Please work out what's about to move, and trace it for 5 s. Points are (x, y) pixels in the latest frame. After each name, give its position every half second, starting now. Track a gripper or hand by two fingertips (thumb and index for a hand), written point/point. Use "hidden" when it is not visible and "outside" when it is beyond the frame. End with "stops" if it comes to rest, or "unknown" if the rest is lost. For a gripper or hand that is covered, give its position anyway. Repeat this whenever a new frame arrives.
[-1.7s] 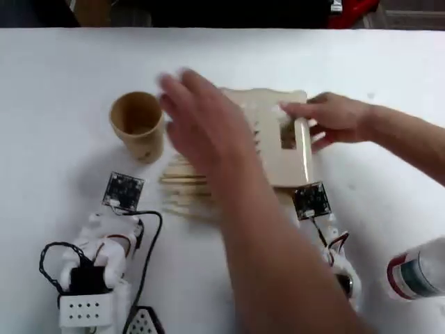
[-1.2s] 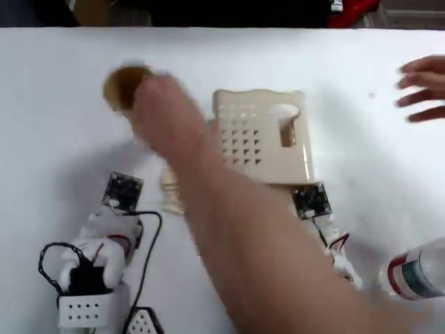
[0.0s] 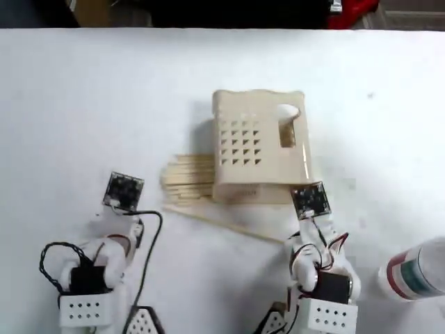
brown paper cup: hidden (342, 160) (332, 161) stops
brown paper cup: hidden hidden hidden (426, 237) (212, 140) (168, 133) (172, 150) (147, 154) (122, 158) stops
brown paper cup: hidden hidden hidden hidden hidden hidden hidden hidden (414, 81) (397, 98) (380, 115)
hand on the right: outside (335, 148)/(364, 131) outside (419, 153)/(439, 177) (209, 107)/(229, 103) outside outside outside (435, 64)/(415, 115) (394, 81)/(357, 103) (352, 98)/(300, 92)

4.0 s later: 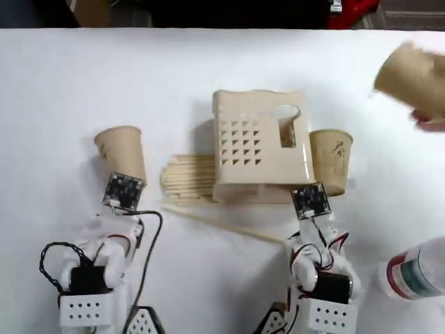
brown paper cup: (414, 81) (397, 98) (380, 115) (363, 132) stops
brown paper cup: hidden hidden hidden (277, 138) (177, 127) (162, 143) stops
hand on the right: (435, 64)/(415, 115) (394, 81)/(357, 103) (352, 98)/(300, 92) (311, 115)/(242, 80) (156, 137)/(174, 94) (177, 45)/(191, 53) outside outside outside outside outside

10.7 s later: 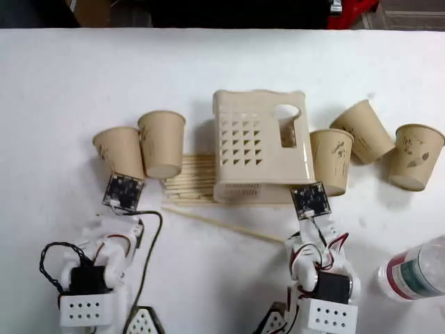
beige plastic utensil holder: (262, 146) (262, 146) (262, 146) (262, 146) (262, 146) (262, 146) (262, 145) (259, 140) (256, 109) (256, 76) (256, 96)
right gripper: (298, 237)/(305, 236) (298, 237)/(305, 236) (299, 233)/(306, 231) (300, 228)/(307, 226) (308, 215)/(318, 212) (290, 138)/(310, 129) (286, 125)/(307, 116) (289, 118)/(307, 113) (293, 89)/(310, 86) (296, 62)/(314, 60) (298, 71)/(317, 69)

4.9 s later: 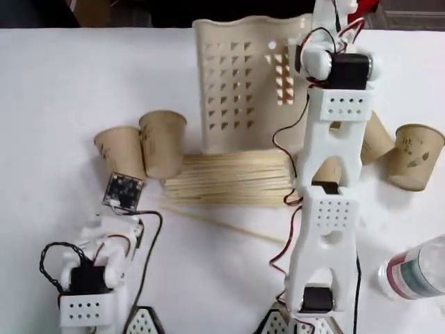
beige plastic utensil holder: (255, 84) (261, 143) (249, 99) (229, 78) (233, 106) (239, 130) (240, 143) (240, 147) (241, 148) (245, 148) (247, 148)
brown paper cup: (122, 158) (122, 158) (122, 158) (122, 158) (94, 169) (86, 173) stops
brown paper cup: (163, 143) (163, 143) (163, 143) (163, 143) (135, 149) (140, 148) (143, 148) stops
right gripper: (296, 63)/(314, 61) (308, 103)/(326, 102) (287, 81)/(309, 77) (261, 70)/(282, 66) (266, 83)/(290, 81) (271, 136)/(314, 126) (270, 154)/(317, 137) (269, 159)/(318, 143) (268, 162)/(319, 147) (270, 165)/(322, 151) (272, 175)/(324, 160)

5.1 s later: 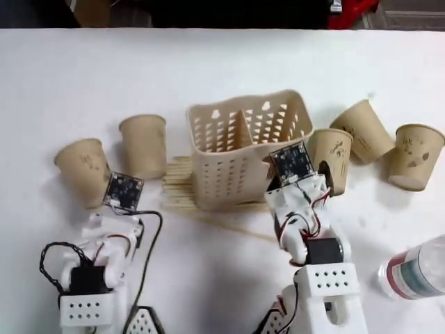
left gripper: (125, 228)/(131, 230) (125, 228)/(131, 230) (125, 228)/(131, 230) (125, 228)/(131, 230) (125, 228)/(131, 230) (125, 228)/(131, 230) (128, 228)/(134, 230) (122, 223)/(129, 226) (95, 210)/(104, 214) (26, 180)/(53, 189) (29, 133)/(55, 144)
right gripper: (273, 179)/(324, 164) (280, 185)/(324, 173) (296, 201)/(325, 193) (318, 227)/(327, 225) (314, 233)/(322, 232) stops

